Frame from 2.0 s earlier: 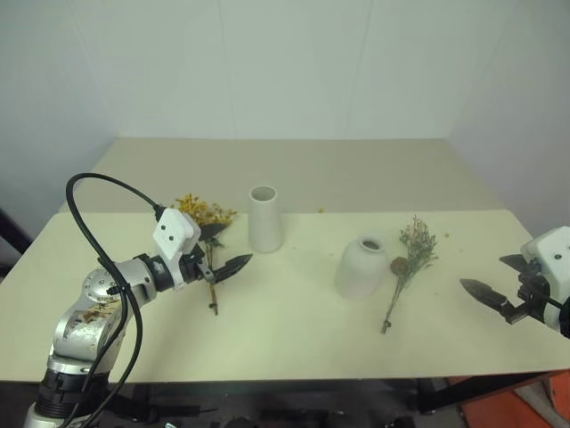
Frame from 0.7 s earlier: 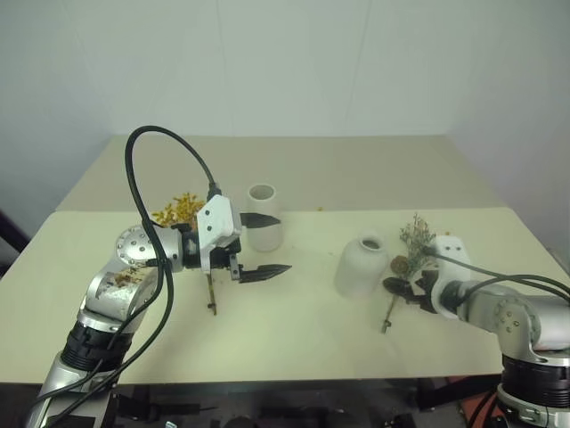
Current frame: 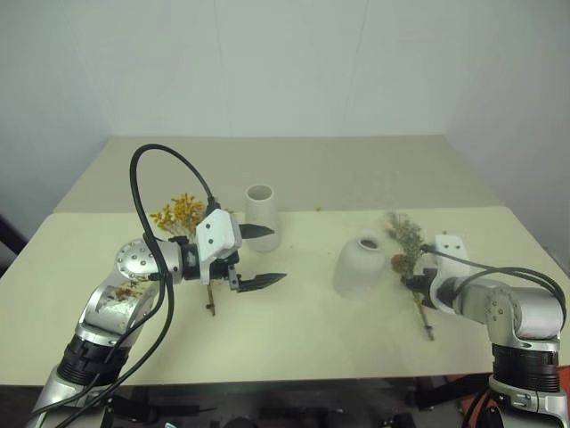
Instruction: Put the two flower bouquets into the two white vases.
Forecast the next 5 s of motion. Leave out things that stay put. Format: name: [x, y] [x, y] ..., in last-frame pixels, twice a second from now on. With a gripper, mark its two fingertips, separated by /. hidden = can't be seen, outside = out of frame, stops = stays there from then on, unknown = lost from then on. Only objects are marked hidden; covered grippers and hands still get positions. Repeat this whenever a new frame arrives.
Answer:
green bouquet with pine cone: [410, 262] [462, 180] [492, 87] [438, 123] [416, 140] [397, 160] [382, 191] [377, 199] [384, 199] [392, 198] [390, 197]
left gripper: [275, 232]/[287, 274] [274, 228]/[289, 269] [280, 217]/[295, 258] [294, 220]/[308, 262] [293, 219]/[307, 260] [291, 218]/[306, 260] [292, 215]/[306, 256] [242, 215]/[269, 237] [203, 231]/[236, 242] [176, 251]/[208, 255] [192, 252]/[221, 256]
right gripper: [410, 280]/[404, 282] [452, 214]/[446, 216] [443, 133]/[436, 132] [400, 170]/[393, 169] [385, 183]/[377, 183] [379, 198]/[366, 201] [403, 223]/[368, 232] [395, 247]/[372, 284] [354, 254]/[341, 298] [305, 263]/[297, 303] [308, 263]/[296, 299]

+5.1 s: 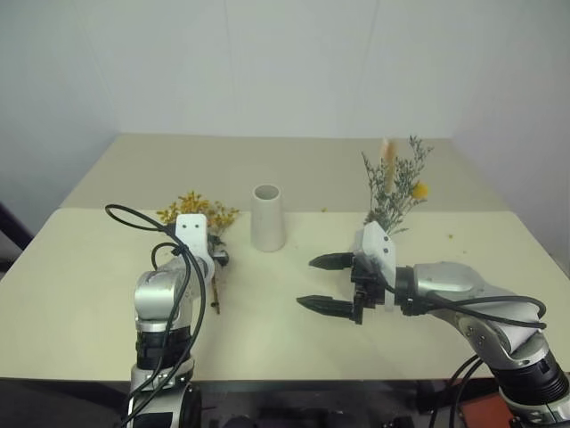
yellow flower bouquet: [203, 232] [202, 226] [178, 152] [163, 58] [198, 49] [229, 65] [260, 81] [274, 105] [282, 119] [257, 121] [241, 142]
left gripper: [195, 252]/[224, 256] [206, 249]/[212, 251] [188, 187]/[194, 188] [186, 99]/[191, 100] [219, 86]/[224, 87] [241, 107]/[247, 109] [264, 129]/[269, 130] [267, 146]/[278, 152] [263, 148]/[283, 162] [239, 148]/[264, 167] [219, 170]/[241, 192]
right gripper: [308, 263]/[296, 299] [311, 262]/[297, 297] [317, 246]/[298, 281] [330, 225]/[303, 258] [344, 224]/[312, 253] [351, 226]/[317, 252] [358, 227]/[321, 252] [359, 229]/[322, 253] stops

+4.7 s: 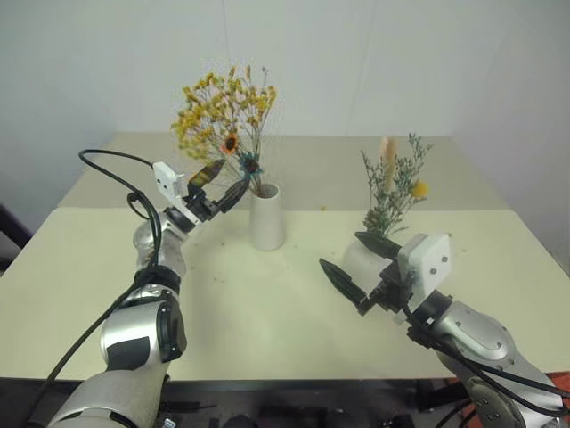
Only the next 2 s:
yellow flower bouquet: [234, 136] [245, 146] [256, 154] stops
left gripper: [225, 160]/[249, 177] [215, 177]/[235, 202] [192, 203]/[208, 235] [168, 223]/[183, 261] [171, 222]/[187, 262]
right gripper: [354, 234]/[320, 259] [361, 232]/[324, 256] [400, 242]/[364, 268] [473, 260]/[443, 293] [506, 265]/[479, 301]

